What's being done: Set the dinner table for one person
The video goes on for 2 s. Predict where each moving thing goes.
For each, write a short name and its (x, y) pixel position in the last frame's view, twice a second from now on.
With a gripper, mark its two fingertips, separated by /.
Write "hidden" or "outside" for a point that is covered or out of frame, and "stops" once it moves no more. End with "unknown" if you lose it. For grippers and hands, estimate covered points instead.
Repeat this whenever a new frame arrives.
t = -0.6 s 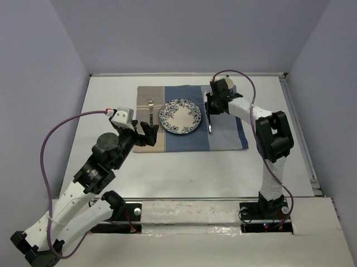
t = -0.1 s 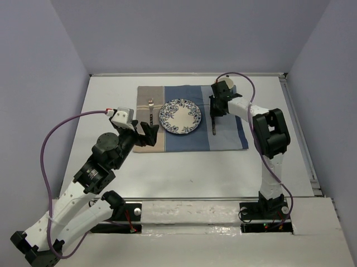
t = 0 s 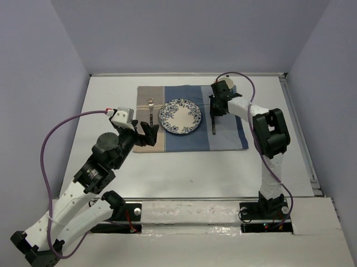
robot's left gripper: (138, 120)/(158, 125) (136, 120)/(156, 123) (129, 118)/(150, 120) (124, 115)/(144, 116) (118, 114)/(138, 116)
robot's right gripper: (213, 115)/(214, 115) (208, 111)/(224, 112) (220, 114)/(238, 116) (242, 120)/(259, 119) (255, 120)/(273, 118)

